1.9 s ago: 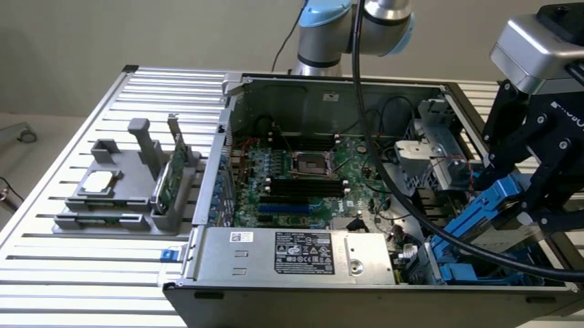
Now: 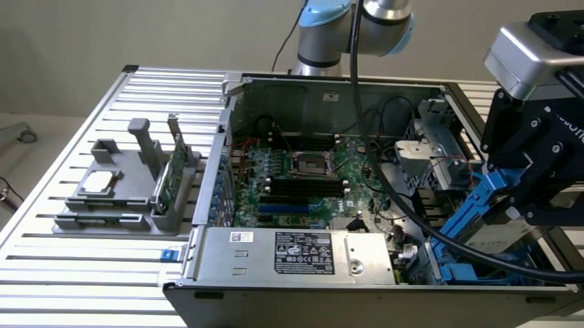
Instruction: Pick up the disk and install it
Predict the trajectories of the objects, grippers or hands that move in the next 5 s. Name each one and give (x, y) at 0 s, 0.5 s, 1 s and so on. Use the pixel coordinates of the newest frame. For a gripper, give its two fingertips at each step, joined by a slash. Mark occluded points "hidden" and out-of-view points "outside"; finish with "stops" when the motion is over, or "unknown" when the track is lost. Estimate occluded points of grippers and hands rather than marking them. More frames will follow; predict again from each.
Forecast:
hard disk in blue caddy: (483, 224) (482, 225) (483, 223) (485, 220) (488, 216) (489, 216) (493, 219) (495, 221) (495, 224) stops
gripper: (475, 206)/(485, 226) (473, 207)/(483, 227) (473, 206)/(483, 226) (479, 199)/(490, 219) (482, 196)/(493, 217) (484, 197)/(495, 217) (486, 197)/(497, 218) (489, 202)/(500, 224) (489, 205)/(500, 227) stops

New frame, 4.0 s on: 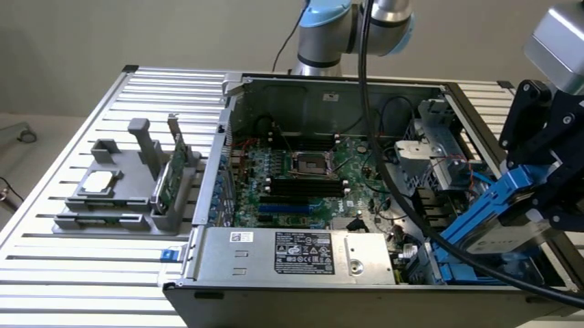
hard disk in blue caddy: (495, 224) (494, 225) (494, 226) (493, 228) (491, 229) (490, 231) (488, 233) (486, 235) stops
gripper: (489, 205)/(500, 227) (486, 206)/(496, 228) (488, 207)/(498, 229) (488, 209)/(498, 231) (487, 211)/(497, 233) (486, 212)/(495, 234) (483, 215)/(493, 237) (480, 219)/(490, 240) (479, 221)/(487, 243) stops

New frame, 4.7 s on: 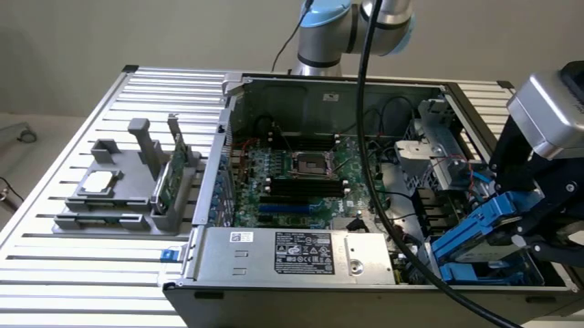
hard disk in blue caddy: (485, 237) (482, 239) (478, 241) (474, 243) (472, 246) (471, 249) (471, 252) (470, 256) stops
gripper: (478, 221)/(488, 243) (477, 217)/(489, 247) (477, 217)/(489, 247) (479, 215)/(492, 244) (490, 203)/(504, 234) (503, 195)/(515, 218) (513, 199)/(514, 203) (509, 204)/(510, 205) (505, 210)/(505, 211) (503, 215)/(504, 216) (505, 220)/(505, 221)

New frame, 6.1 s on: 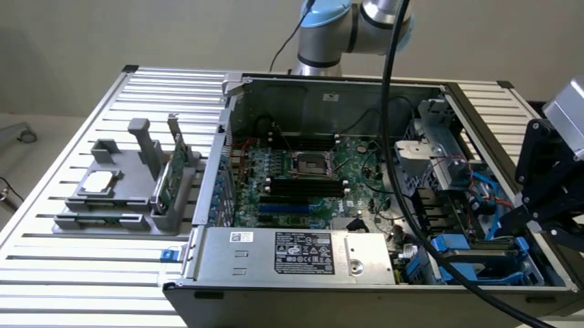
gripper: (502, 230)/(502, 231) (497, 234)/(497, 235) (491, 235)/(491, 236) (485, 236)/(485, 236) (480, 237)/(480, 237) (476, 239)/(477, 240) (474, 242)/(474, 243) (472, 245)/(472, 246) (469, 248)/(470, 248) stops

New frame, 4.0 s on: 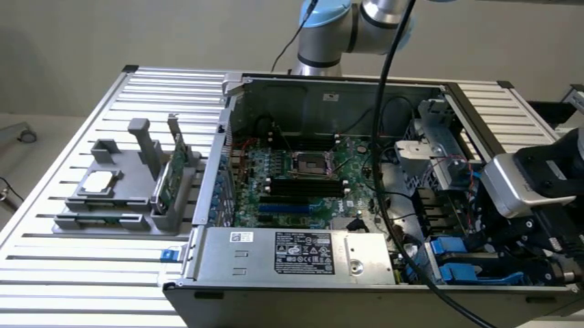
gripper: (469, 248)/(470, 248) (469, 249)/(469, 249) (468, 250)/(468, 251) (475, 243)/(476, 243) (485, 233)/(486, 234) (497, 223)/(497, 224) (500, 220)/(500, 220) stops

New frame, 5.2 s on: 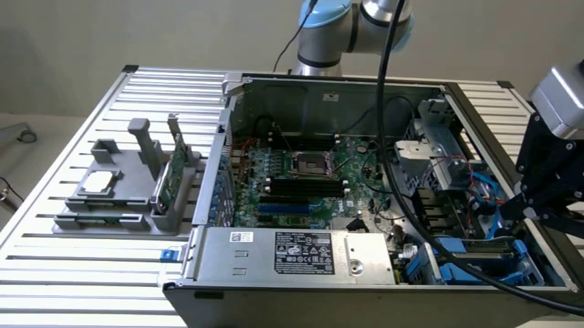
gripper: (502, 219)/(502, 220) (504, 219)/(504, 219) (506, 221)/(506, 221) (508, 224)/(508, 225) (510, 226)/(510, 227) (512, 229)/(512, 229) (511, 231)/(511, 232) stops

